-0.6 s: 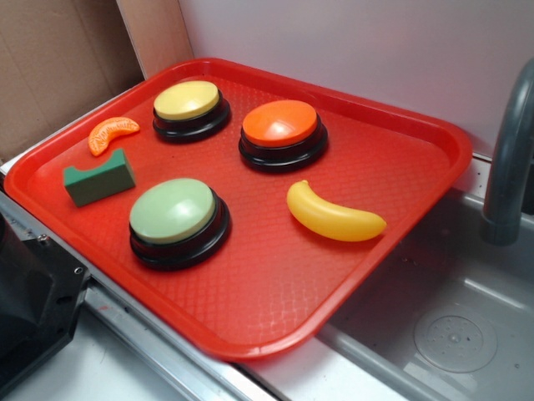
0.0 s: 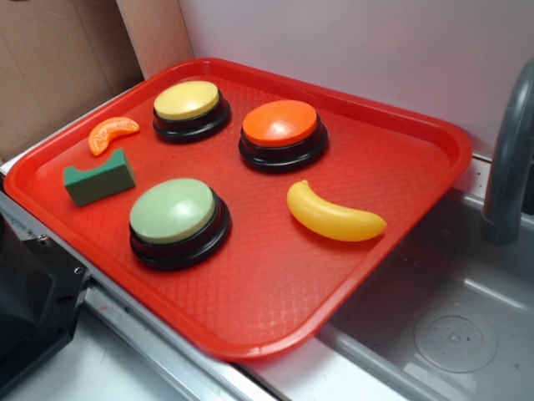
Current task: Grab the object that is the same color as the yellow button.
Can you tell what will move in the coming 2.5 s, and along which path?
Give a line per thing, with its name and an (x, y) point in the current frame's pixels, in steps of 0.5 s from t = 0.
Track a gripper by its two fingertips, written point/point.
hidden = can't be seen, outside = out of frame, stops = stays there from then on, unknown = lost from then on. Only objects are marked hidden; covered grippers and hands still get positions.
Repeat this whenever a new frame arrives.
robot's right gripper: outside (155, 2)/(145, 47) (266, 79)/(218, 130) (334, 142)/(282, 189) (366, 222)/(319, 266) (339, 219)/(315, 249)

